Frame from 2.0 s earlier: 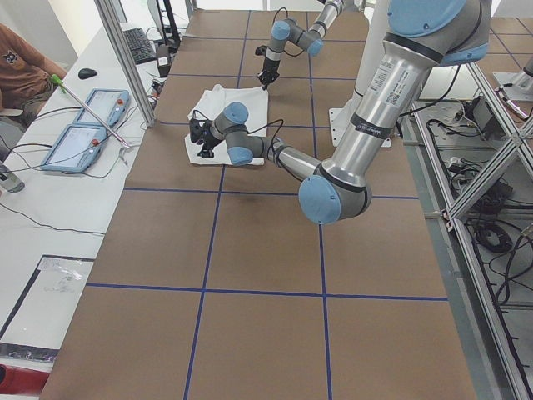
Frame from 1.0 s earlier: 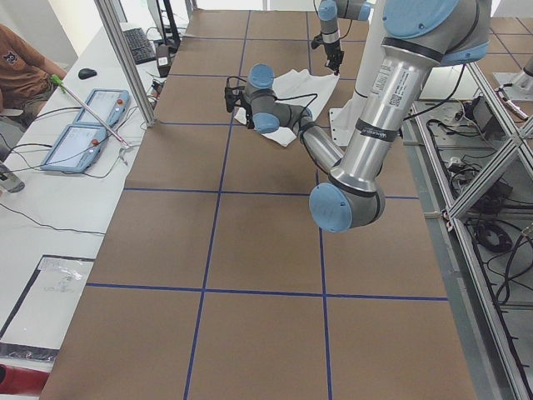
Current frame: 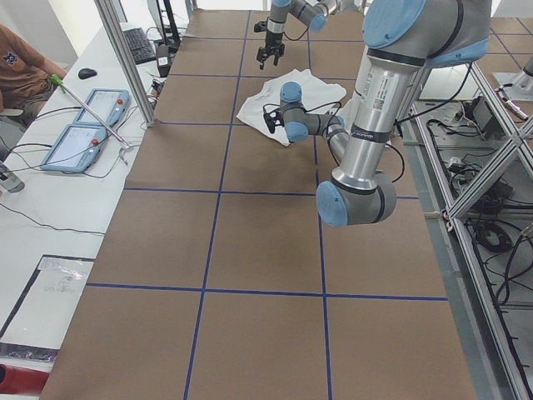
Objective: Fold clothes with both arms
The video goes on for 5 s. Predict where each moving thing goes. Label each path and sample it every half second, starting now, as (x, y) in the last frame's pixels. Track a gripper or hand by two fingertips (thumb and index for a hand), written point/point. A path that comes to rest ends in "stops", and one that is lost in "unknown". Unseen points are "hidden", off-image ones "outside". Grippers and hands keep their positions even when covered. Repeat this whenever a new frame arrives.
white shirt: (291, 104) (291, 104) (287, 106) (275, 111) (256, 118) (253, 118) (250, 119) stops
robot's left gripper: (290, 141)/(284, 127) (292, 145)/(287, 134) (281, 142)/(281, 140) (250, 143)/(250, 142) (203, 133)/(203, 133) (192, 129)/(191, 121) (195, 129)/(195, 116) stops
robot's right gripper: (263, 70)/(276, 66) (254, 69)/(266, 64) (254, 70)/(266, 65) (254, 71)/(266, 66) (255, 73)/(267, 68) (261, 81)/(271, 76) (281, 100)/(286, 90) (293, 112)/(293, 99) (297, 113)/(294, 99) (291, 104)/(287, 90) (291, 93)/(287, 80)

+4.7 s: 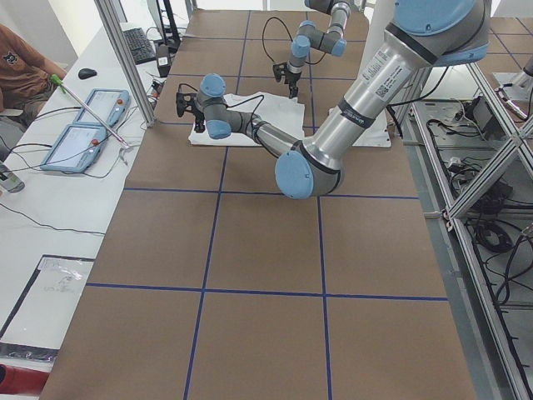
robot's left gripper: (196, 130)/(196, 116) (197, 129)/(196, 115) (197, 130)/(197, 116) (198, 130)/(197, 116) (199, 132)/(198, 117) (199, 132)/(198, 117) (199, 132)/(199, 118) (200, 131)/(199, 117) (201, 131)/(200, 116) (225, 128)/(222, 113) (269, 132)/(263, 119)
robot's right gripper: (291, 98)/(287, 85) (290, 94)/(288, 81) (289, 100)/(296, 90) (290, 103)/(303, 98) (291, 104)/(304, 101) (290, 106)/(303, 103) (290, 106)/(302, 103) (290, 106)/(298, 104) (294, 105)/(294, 105) stops

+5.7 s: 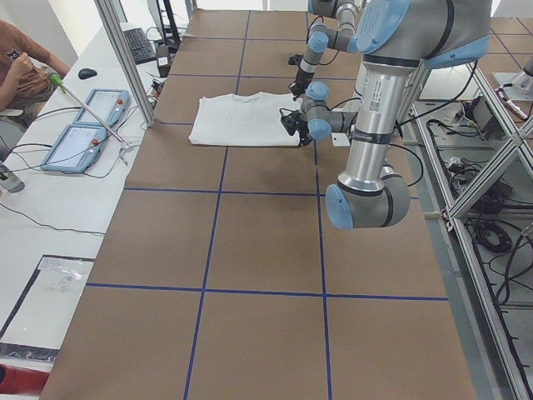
white shirt: (248, 120) (249, 120) (250, 119) (250, 119) (253, 118) (258, 116) (258, 114) (251, 113) (243, 113) (239, 114) (239, 114)
human hand: (24, 54)/(31, 58) (36, 69)/(42, 73) (48, 84)/(54, 88) (51, 89)/(56, 92) stops
robot's left gripper: (299, 146)/(292, 134) (301, 146)/(295, 136) (303, 146)/(298, 138) (302, 143)/(300, 140) (304, 137)/(304, 136) (309, 123)/(309, 123) (293, 105)/(293, 105) (256, 109)/(256, 108) (231, 115)/(231, 114) (204, 129)/(203, 124) (200, 134)/(199, 122)
robot's right gripper: (295, 100)/(295, 100) (295, 98)/(296, 98) (296, 97)/(296, 96) (296, 96)/(296, 96) (299, 96)/(300, 96) (314, 93)/(314, 92) (299, 79)/(300, 78) (267, 76)/(268, 76) (239, 85)/(240, 85) (213, 88)/(218, 84) (204, 74)/(214, 66)

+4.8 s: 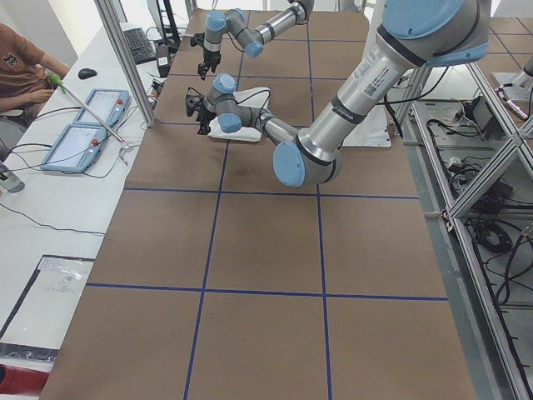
robot's left gripper: (200, 133)/(198, 122) (202, 142)/(204, 129) (196, 170)/(204, 158) (199, 231)/(212, 215) (211, 258)/(223, 237) (218, 264)/(231, 241) (220, 268)/(233, 242) (221, 267)/(234, 241) (220, 265)/(234, 238) (219, 265)/(233, 239) (226, 276)/(238, 249)
robot's right gripper: (204, 80)/(213, 73) (210, 59)/(218, 50) (232, 30)/(235, 23) (256, 14)/(256, 7) (259, 13)/(260, 6) (260, 16)/(261, 9) (260, 11)/(260, 4) stops

